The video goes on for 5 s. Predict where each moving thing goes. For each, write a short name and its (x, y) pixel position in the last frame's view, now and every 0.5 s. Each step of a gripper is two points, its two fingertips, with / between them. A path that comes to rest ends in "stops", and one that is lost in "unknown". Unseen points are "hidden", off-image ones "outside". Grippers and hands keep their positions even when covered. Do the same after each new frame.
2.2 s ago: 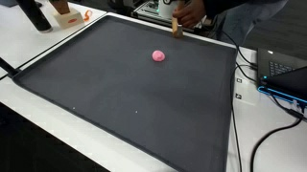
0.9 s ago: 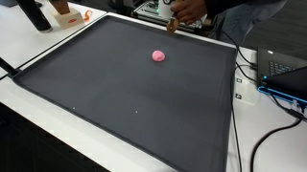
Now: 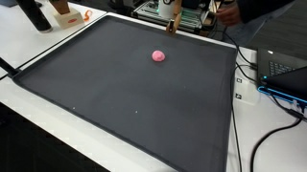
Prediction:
wooden hand roller: (175, 19) (175, 19) (175, 19) (175, 19) (171, 19) (159, 20) (148, 22) (144, 27) (141, 29) (137, 31) (133, 32)
gripper: outside outside outside outside outside outside outside (128, 10)/(138, 7) (128, 10)/(138, 7) (126, 12)/(136, 9) (120, 17)/(129, 14)

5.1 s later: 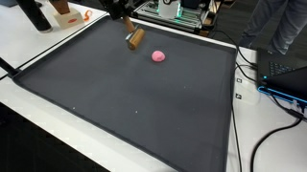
wooden hand roller: (132, 33) (134, 34) (137, 34) (140, 32) (147, 31) (155, 30) (160, 29) (162, 29) (164, 28) (171, 28) (179, 31)
gripper: (119, 18)/(128, 16) (120, 20)/(128, 17) (123, 21)/(131, 17) (125, 20)/(134, 16) (131, 15)/(141, 11) (145, 12)/(158, 10) (153, 4)/(166, 5) (153, 4)/(167, 4) (155, 4)/(168, 6) (175, 3)/(187, 7) (186, 9)/(196, 16)

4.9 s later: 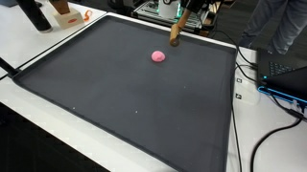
wooden hand roller: (178, 29) (181, 38) (182, 42) (183, 45) (184, 49) (181, 49) (178, 46) (178, 37) (177, 18) (176, 5) (176, 1)
gripper: (184, 6)/(194, 12) (188, 19)/(198, 25) (189, 28)/(198, 35) (192, 32)/(201, 39) (191, 34)/(200, 41) (187, 34)/(196, 41) (183, 28)/(193, 35) (181, 12)/(195, 19) outside outside outside

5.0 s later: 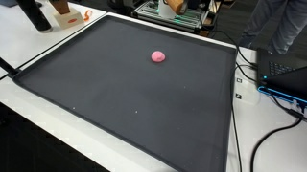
wooden hand roller: (176, 1) (174, 3) (173, 18) (169, 30) (164, 39) (163, 44) (163, 46) (162, 47) (160, 48) (159, 49) (157, 49)
gripper: outside outside outside (165, 14)/(174, 11) (162, 25)/(171, 22) (161, 32)/(170, 29) (161, 35)/(170, 31) (159, 35)/(168, 32) (157, 36)/(166, 33) (155, 37)/(165, 34) (154, 37)/(163, 34)

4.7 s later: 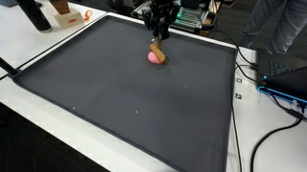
wooden hand roller: (158, 49) (157, 50) (155, 50) (151, 50) (147, 50) (143, 50) (140, 50) (141, 50) (144, 51) (145, 52) (148, 53)
pink dough: (154, 57) (154, 58) (152, 58) (149, 59) (146, 60) (143, 61) (142, 61) (142, 61) (144, 61) (145, 61) (147, 61)
gripper: (155, 37)/(164, 34) (153, 37)/(163, 34) (151, 37)/(161, 35) (148, 37)/(158, 35) (143, 37)/(154, 36) (138, 37)/(149, 35) (134, 36)/(145, 35) (136, 38)/(145, 35) (140, 40)/(148, 36) (142, 41)/(150, 36) (144, 42)/(152, 37)

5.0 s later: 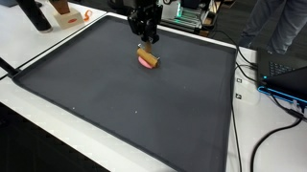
wooden hand roller: (148, 53) (152, 53) (156, 51) (159, 46) (163, 38) (167, 26) (167, 24) (162, 19) (144, 15) (130, 19) (125, 28)
gripper: (144, 42)/(152, 37) (149, 42)/(156, 37) (154, 40)/(162, 36) (156, 33)/(166, 29) (160, 22)/(171, 19) (164, 1)/(177, 1) outside outside outside outside (109, 8)/(121, 6)

